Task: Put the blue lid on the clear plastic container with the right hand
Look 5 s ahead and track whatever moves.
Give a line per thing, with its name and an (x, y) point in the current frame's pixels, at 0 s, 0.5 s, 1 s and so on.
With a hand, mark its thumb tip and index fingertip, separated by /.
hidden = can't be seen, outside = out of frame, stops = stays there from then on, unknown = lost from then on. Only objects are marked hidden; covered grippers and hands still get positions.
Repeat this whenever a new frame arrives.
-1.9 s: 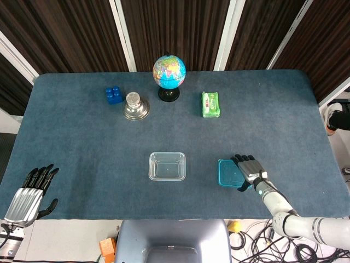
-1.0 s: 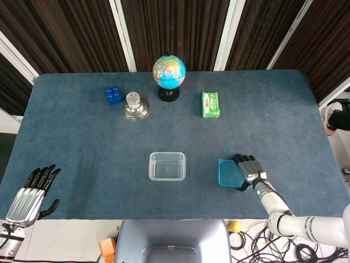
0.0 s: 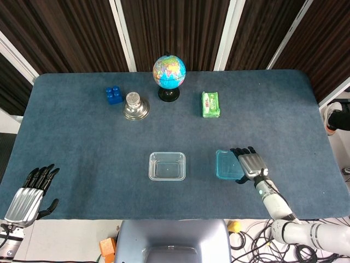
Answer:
translucent blue lid: (235, 165) (212, 160) (178, 165) (170, 163) (170, 163) (168, 163) stops
right robot hand: (236, 181)/(230, 150) (213, 177)/(208, 142) (179, 183)/(174, 148) (171, 181)/(167, 147) (171, 180)/(167, 147) (169, 181)/(166, 148) (168, 181)/(165, 149) (168, 182)/(165, 150) (169, 182)/(166, 150) (170, 182)/(167, 149) (172, 181)/(169, 148)

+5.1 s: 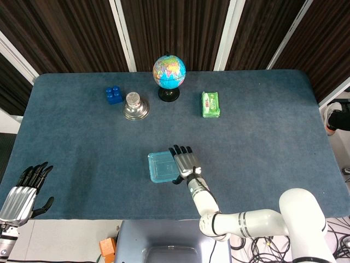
right robot hand: (173, 181)/(169, 148) (176, 180)/(171, 147) (178, 176)/(174, 143) (187, 171)/(180, 145) (185, 170)/(178, 152) (183, 168)/(176, 153) (179, 167)/(172, 154) (172, 167)/(165, 155) (163, 168)/(157, 157) stops

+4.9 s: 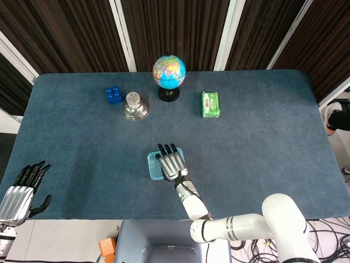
right robot hand: (162, 167)/(156, 157) (163, 167)/(158, 157) (165, 170)/(158, 161) (168, 177)/(161, 168) (166, 180)/(159, 171) (165, 179)/(157, 171) (165, 180)/(158, 171) (167, 180)/(160, 171) stops

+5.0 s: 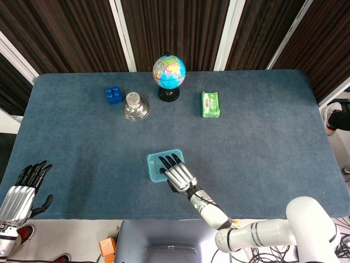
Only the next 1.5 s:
right robot hand: (168, 180)/(161, 171) (173, 174)/(164, 163) (206, 178)/(197, 158) (250, 190)/(245, 159)

